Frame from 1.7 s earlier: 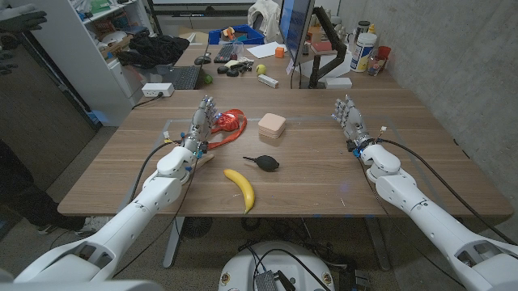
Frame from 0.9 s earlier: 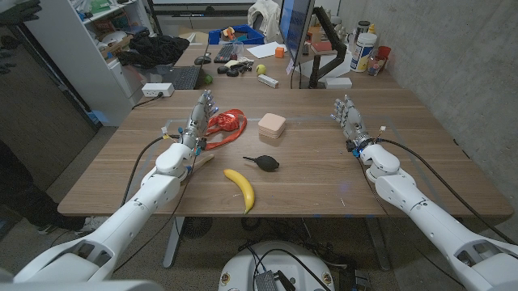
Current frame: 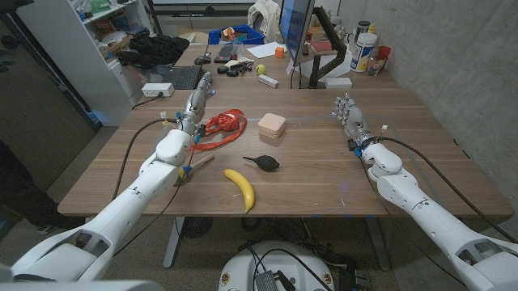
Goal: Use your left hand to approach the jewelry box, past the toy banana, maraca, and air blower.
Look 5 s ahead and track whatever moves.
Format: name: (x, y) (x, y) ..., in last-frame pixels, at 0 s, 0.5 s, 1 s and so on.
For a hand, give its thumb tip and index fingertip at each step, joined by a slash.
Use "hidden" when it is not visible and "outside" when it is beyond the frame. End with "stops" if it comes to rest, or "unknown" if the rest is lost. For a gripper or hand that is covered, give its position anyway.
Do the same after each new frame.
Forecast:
left robot hand: (214, 92)/(209, 74) (216, 82)/(213, 63) (219, 72)/(218, 53) (226, 60)/(227, 44) (233, 48)/(232, 36) (239, 40)/(237, 29) (245, 33)/(243, 23) (255, 35)/(253, 23) (265, 37)/(264, 23) (273, 42)/(274, 27) (280, 50)/(281, 35)
right robot hand: (332, 113)/(338, 99) (333, 112)/(338, 97) (333, 112)/(339, 96) (334, 111)/(339, 96) (334, 109)/(338, 94) (333, 108)/(338, 92) (333, 106)/(337, 91) stops

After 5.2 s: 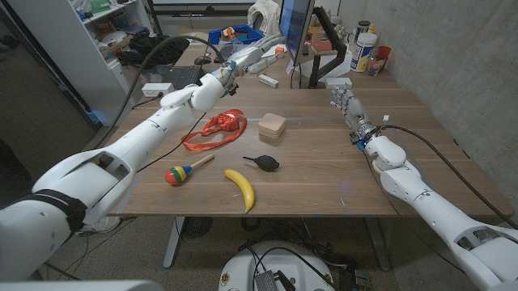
left robot hand: (283, 54)/(284, 39) (283, 65)/(285, 48) (283, 73)/(285, 56) (283, 79)/(286, 62) (283, 85)/(287, 68) (284, 89)/(289, 72) (283, 93)/(287, 76) (282, 96)/(286, 80) (280, 100)/(285, 84) (278, 102)/(284, 87) (277, 105)/(283, 90)

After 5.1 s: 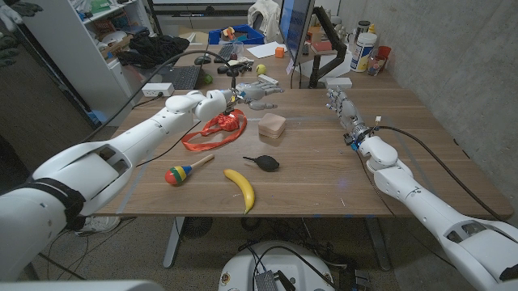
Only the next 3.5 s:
left robot hand: (277, 106)/(283, 91) (275, 108)/(282, 93) (274, 110)/(280, 95) (272, 112)/(280, 97) (272, 114)/(280, 100) stops

